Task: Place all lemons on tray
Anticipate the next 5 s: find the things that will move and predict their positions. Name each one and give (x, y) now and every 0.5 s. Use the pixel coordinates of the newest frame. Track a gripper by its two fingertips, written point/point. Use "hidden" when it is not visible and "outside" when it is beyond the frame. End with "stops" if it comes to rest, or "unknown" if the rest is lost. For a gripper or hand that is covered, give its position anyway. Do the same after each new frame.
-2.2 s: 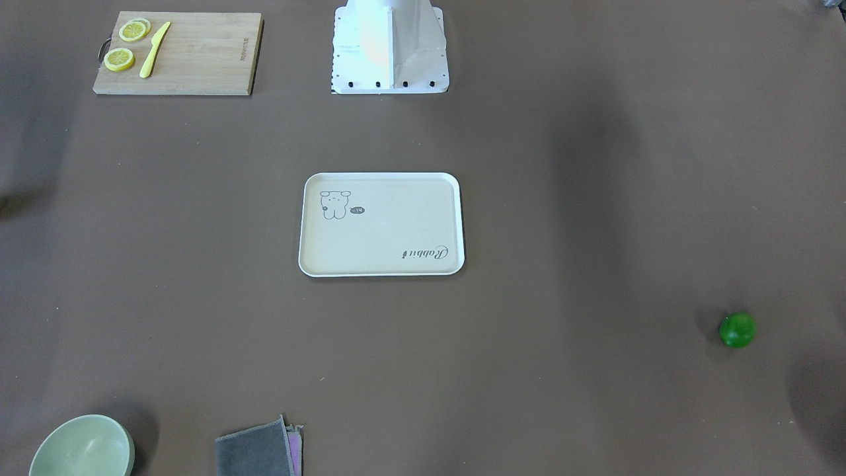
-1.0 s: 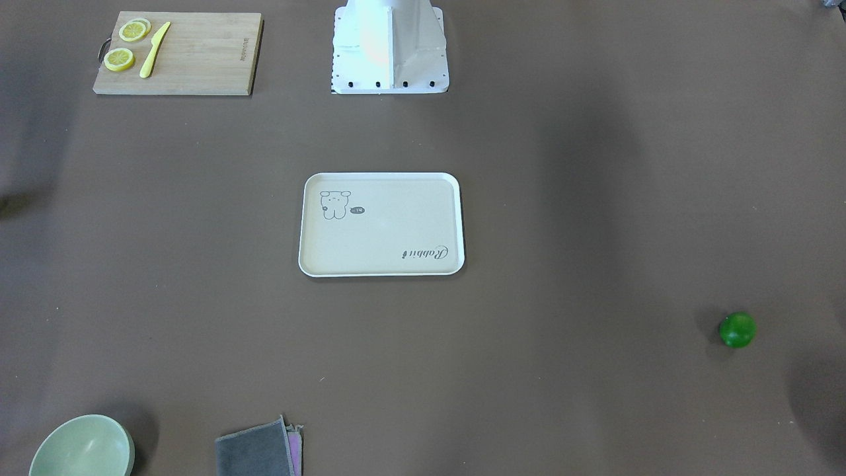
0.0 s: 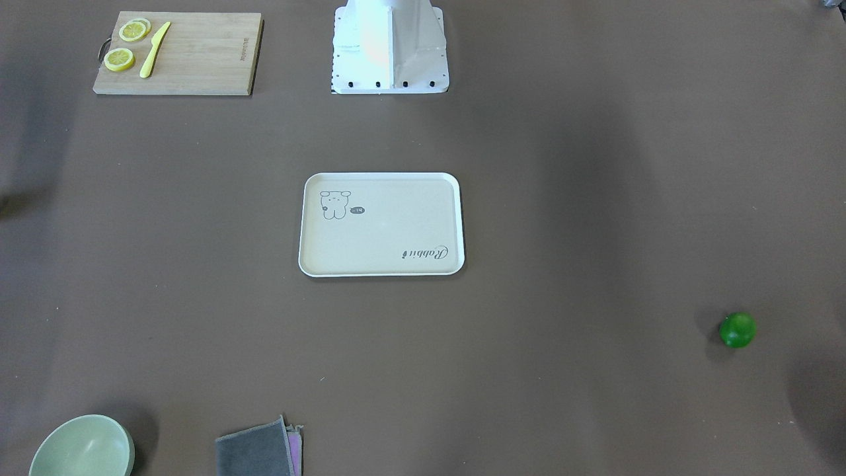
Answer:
green lime: (738, 331) (738, 331) (738, 331) (738, 331) (738, 331) (738, 331) (738, 331) (738, 331) (711, 329) (679, 327) (548, 280)
robot's left gripper: outside outside outside/(818, 229) outside/(797, 267) (811, 329)/(755, 301) (775, 340)/(723, 312) (764, 339)/(716, 312) (753, 342)/(712, 319) (735, 345)/(709, 331) (690, 338)/(663, 325) (544, 287)/(522, 275)

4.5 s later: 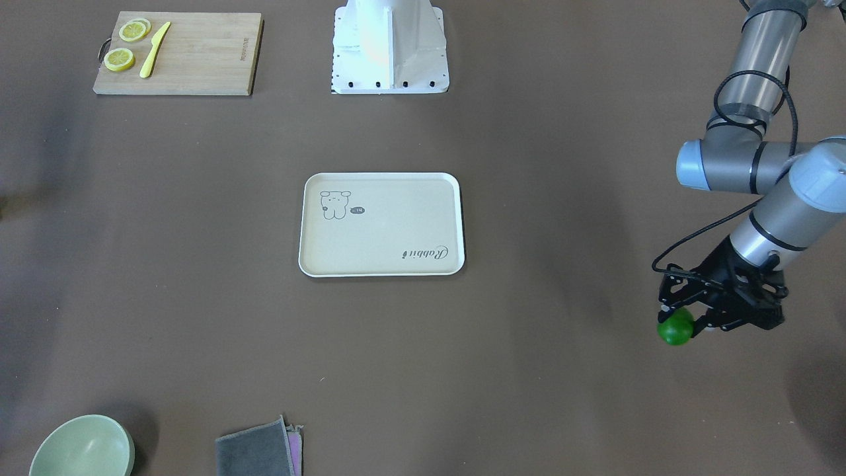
green lime: (677, 327) (538, 276) (471, 254) (413, 235) (396, 232) (382, 230) stops
robot's left gripper: (681, 335)/(654, 322) (537, 283)/(515, 271) (462, 251)/(441, 240) (419, 234)/(396, 223) (446, 240)/(405, 217) (494, 254)/(453, 228) stops

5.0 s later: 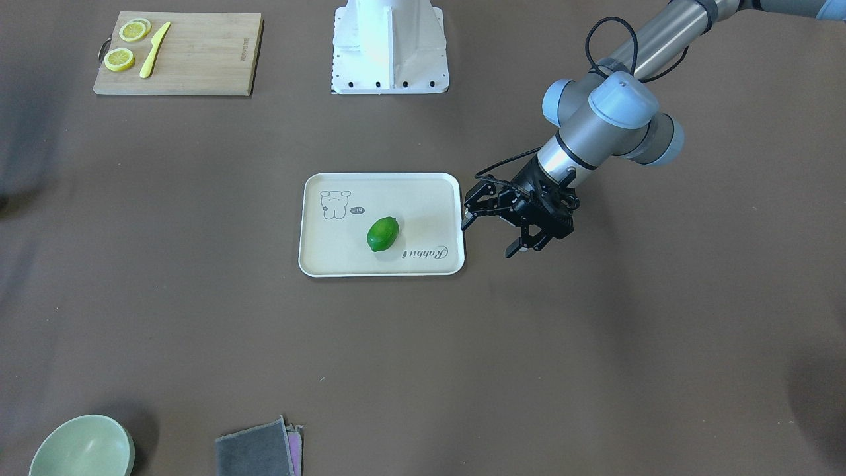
yellow lemon: hidden hidden hidden (1, 213) (95, 215) (185, 215) (275, 214) (353, 213) stops
robot's left gripper: (498, 255)/(458, 230) (498, 255)/(458, 230) (498, 255)/(457, 229) (497, 255)/(457, 229) (498, 254)/(457, 229) (526, 263)/(485, 237) (532, 263)/(491, 238) (538, 264)/(497, 239) (644, 279)/(599, 251) (829, 277)/(775, 243) outside
robot's right gripper: outside outside outside (5, 200)/outside (111, 204)/(79, 220) (271, 201)/(242, 208) (364, 203)/(331, 203) (337, 216)/(290, 216) (211, 224)/(159, 231) (24, 201)/outside outside

